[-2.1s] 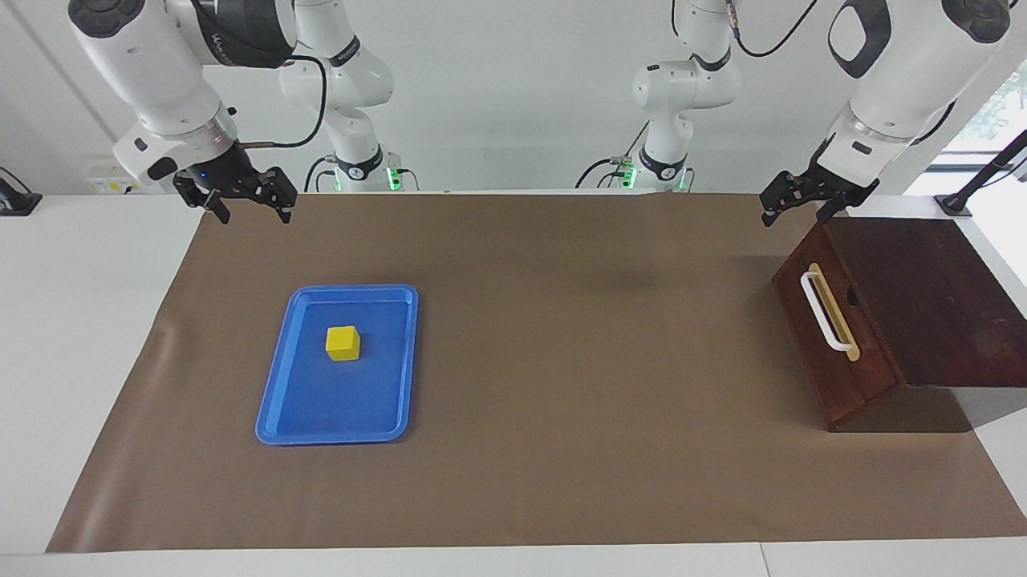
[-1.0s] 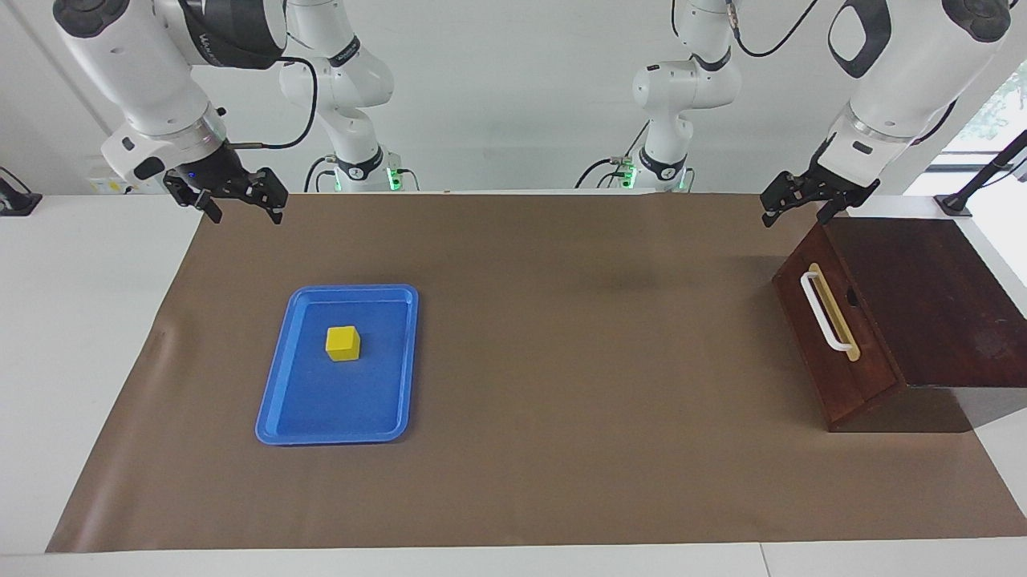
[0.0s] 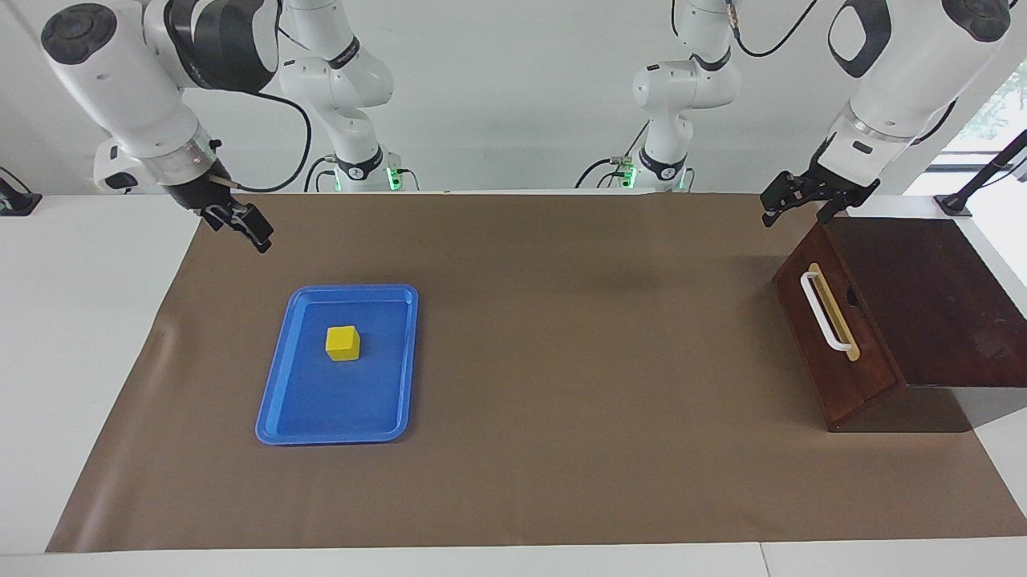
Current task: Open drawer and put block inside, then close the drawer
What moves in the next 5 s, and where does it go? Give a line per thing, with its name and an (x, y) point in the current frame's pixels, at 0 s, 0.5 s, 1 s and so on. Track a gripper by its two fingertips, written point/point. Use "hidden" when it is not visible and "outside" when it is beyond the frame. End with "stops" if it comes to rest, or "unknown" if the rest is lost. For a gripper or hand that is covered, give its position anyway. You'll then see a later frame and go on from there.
wooden drawer with white handle: (884, 319) (884, 319) (884, 319) (884, 319) (884, 319) (884, 319) (879, 319) (851, 317) (823, 317) (811, 317) (809, 317)
robot's left gripper: (770, 222)/(821, 219) (773, 229)/(825, 226) (769, 268)/(826, 261) (781, 313)/(838, 305) (781, 322)/(836, 316) (780, 329)/(833, 324) (774, 338)/(826, 331) (739, 340)/(791, 333) (708, 337)/(758, 330) (692, 335)/(741, 326) (690, 329)/(740, 318)
robot's right gripper: (221, 229)/(264, 250) (259, 287)/(268, 326) (300, 311)/(295, 357) (325, 307)/(324, 350) (331, 304)/(329, 344) (328, 314)/(322, 354) (334, 323)/(326, 362) (346, 327)/(339, 366) (350, 330)/(346, 368) (344, 328)/(340, 366) (342, 328)/(337, 365)

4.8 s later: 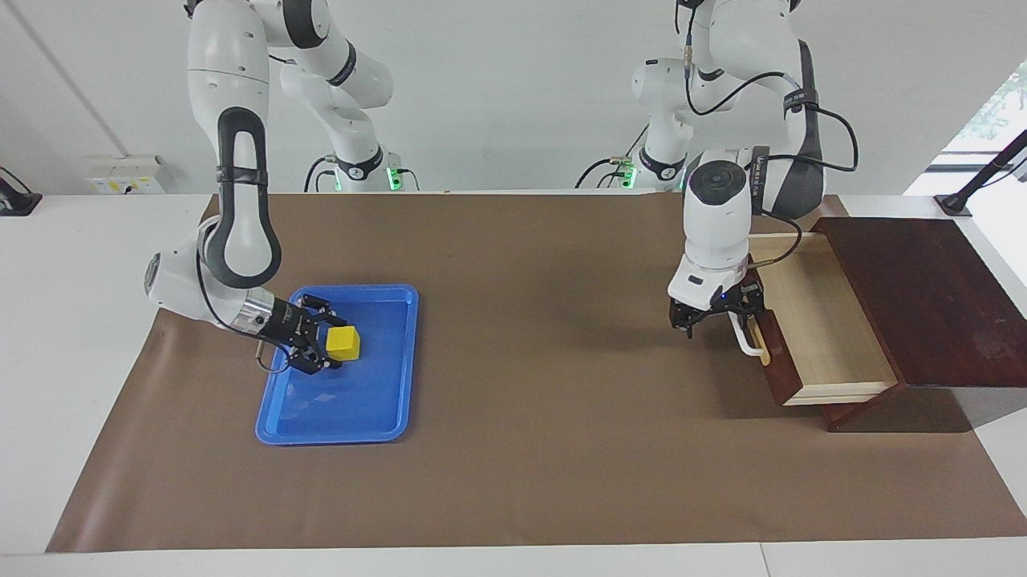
yellow block: (342, 343) (342, 342) (342, 342) (339, 341) (397, 332) (516, 308) (592, 275) (592, 279) stops
robot's left gripper: (692, 335)/(741, 326) (692, 321)/(743, 309) (690, 307)/(734, 286) (690, 292)/(718, 261) (703, 294)/(712, 254) (707, 298)/(694, 256) (632, 296)/(618, 255) (610, 296)/(600, 254) (612, 298)/(602, 257) (605, 301)/(595, 260) (600, 298)/(594, 274)
robot's right gripper: (344, 328)/(340, 365) (341, 328)/(338, 364) (343, 331)/(339, 361) (338, 339)/(337, 361) (383, 332)/(383, 358) (510, 304)/(511, 331) (584, 270)/(590, 294) (583, 278)/(588, 302) stops

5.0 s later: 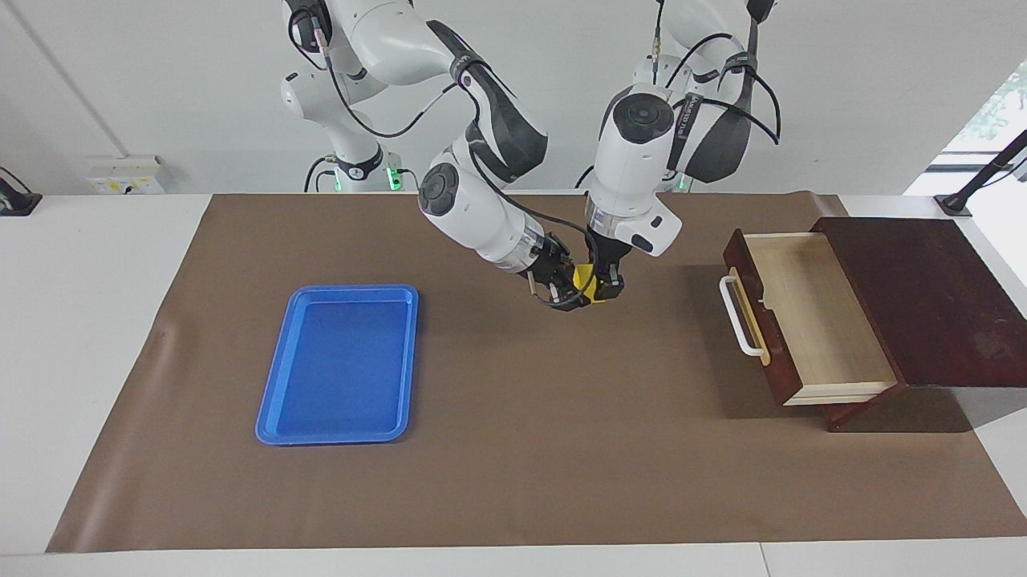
yellow block: (589, 284) (590, 284) (658, 277) (762, 273) (801, 285) (798, 300) (794, 306) (795, 308) (796, 308) (798, 308) (808, 308)
robot's left gripper: (600, 298)/(594, 274) (600, 298)/(594, 274) (646, 295)/(636, 271) (782, 288)/(768, 263) (826, 300)/(813, 275) (807, 315)/(795, 291) (807, 320)/(795, 297) (811, 323)/(796, 295) (812, 312)/(791, 270) (753, 325)/(737, 282) (767, 331)/(749, 290)
robot's right gripper: (581, 280)/(586, 304) (580, 279)/(585, 304) (518, 286)/(518, 332) (378, 272)/(392, 309) (270, 245)/(311, 260) (235, 233)/(290, 233) stops

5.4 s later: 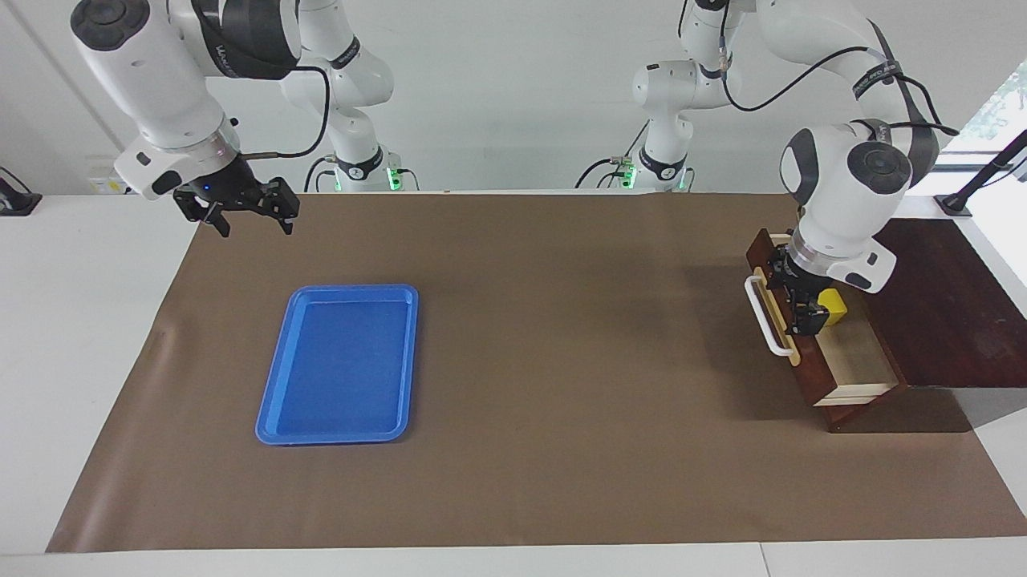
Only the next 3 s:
wooden drawer with white handle: (834, 317) (871, 318) (884, 319) stops
robot's left gripper: (793, 331)/(774, 290) (842, 328)/(821, 287) (856, 326)/(835, 286) (857, 304)/(845, 262) (796, 255)/(816, 222) (757, 228)/(803, 218) (759, 224)/(808, 218)

